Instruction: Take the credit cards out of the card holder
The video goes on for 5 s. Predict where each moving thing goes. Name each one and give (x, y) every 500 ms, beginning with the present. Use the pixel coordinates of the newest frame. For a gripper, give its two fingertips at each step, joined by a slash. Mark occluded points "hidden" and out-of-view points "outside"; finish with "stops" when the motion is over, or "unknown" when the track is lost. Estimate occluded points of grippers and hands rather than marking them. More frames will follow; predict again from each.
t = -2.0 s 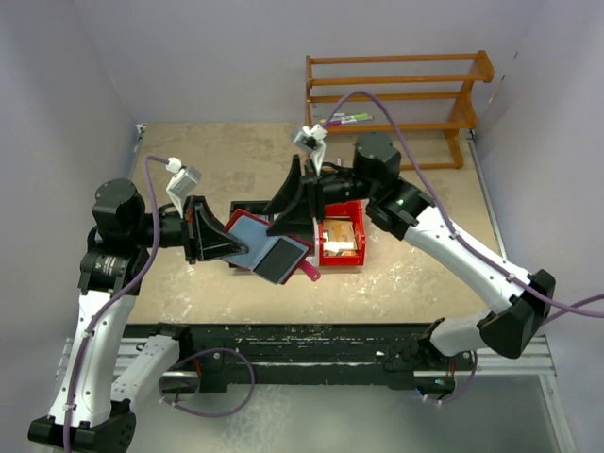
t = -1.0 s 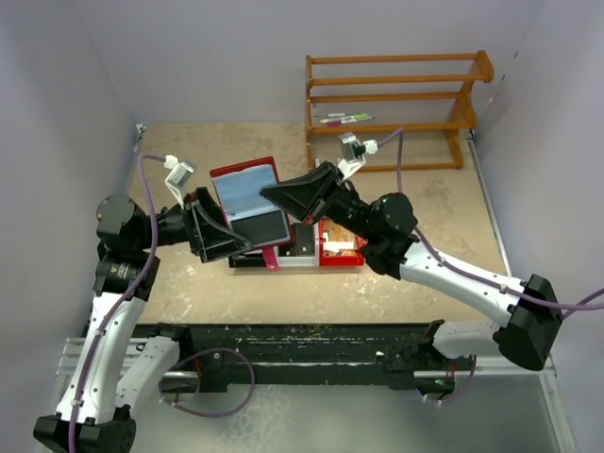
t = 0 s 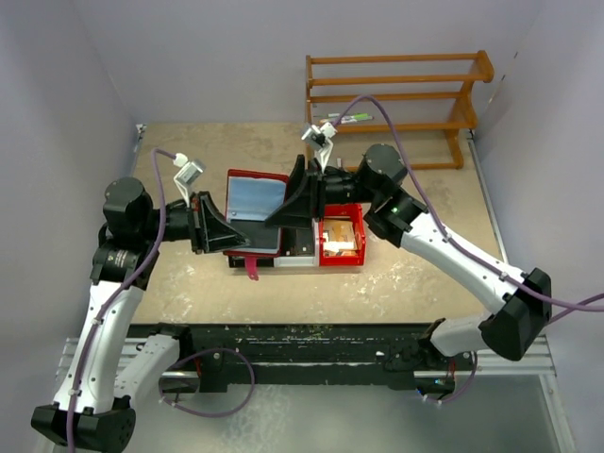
red card holder: (256, 213) (262, 202) (267, 194) (267, 195) (267, 197) (266, 207) (266, 211) stops
black credit card: (254, 235) (253, 223) (252, 212) (254, 210) (255, 208) (257, 216) (258, 220) (259, 224) (260, 227) (279, 219) (299, 210)
robot's left gripper: (252, 239)/(252, 239) (252, 235)/(252, 249) (255, 227)/(252, 237) (252, 228)/(251, 233) (254, 221)/(254, 221) (253, 228)/(253, 229) (255, 233)/(255, 234) (255, 237)/(255, 237) stops
robot's right gripper: (265, 220)/(263, 209) (262, 217)/(262, 217) (266, 214)/(266, 213) (269, 219)/(269, 219) (292, 217)/(292, 214) (310, 208)/(314, 204) (280, 215)/(281, 212) (274, 223)/(273, 221) (265, 227)/(265, 226) (269, 231)/(269, 231) (286, 225)/(286, 225)

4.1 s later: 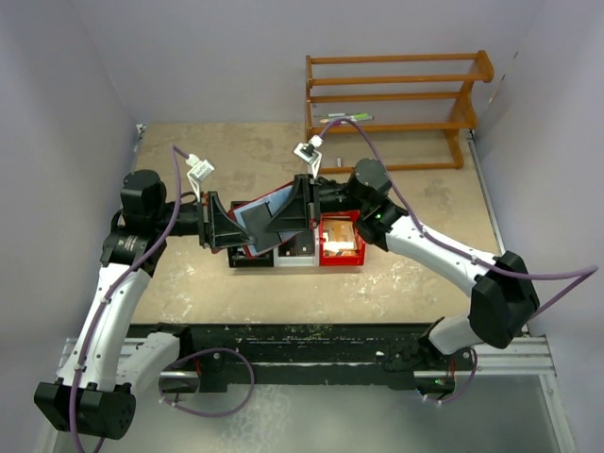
red card holder: (267, 220) (267, 217) (266, 215) (266, 213) (257, 226) (252, 242) (254, 266) (256, 290) stops
black credit card: (261, 227) (281, 218) (301, 209) (318, 203) (303, 224) (293, 238) stops
robot's left gripper: (256, 237)/(256, 237) (256, 239)/(256, 240) (255, 241)/(254, 242) (249, 231)/(249, 232) (234, 225)/(235, 226) (221, 246)/(222, 247) (233, 249)/(234, 256) (192, 216)/(216, 235) (177, 222)/(208, 228) (179, 242)/(211, 247) (177, 237)/(209, 243)
robot's right gripper: (265, 228)/(264, 228) (270, 231)/(270, 231) (287, 224)/(287, 224) (325, 204)/(325, 204) (299, 228)/(299, 228) (295, 226)/(307, 227) (347, 195)/(376, 198) (397, 213)/(429, 226) (439, 220)/(468, 243) (442, 231)/(472, 253) (422, 229)/(457, 238)

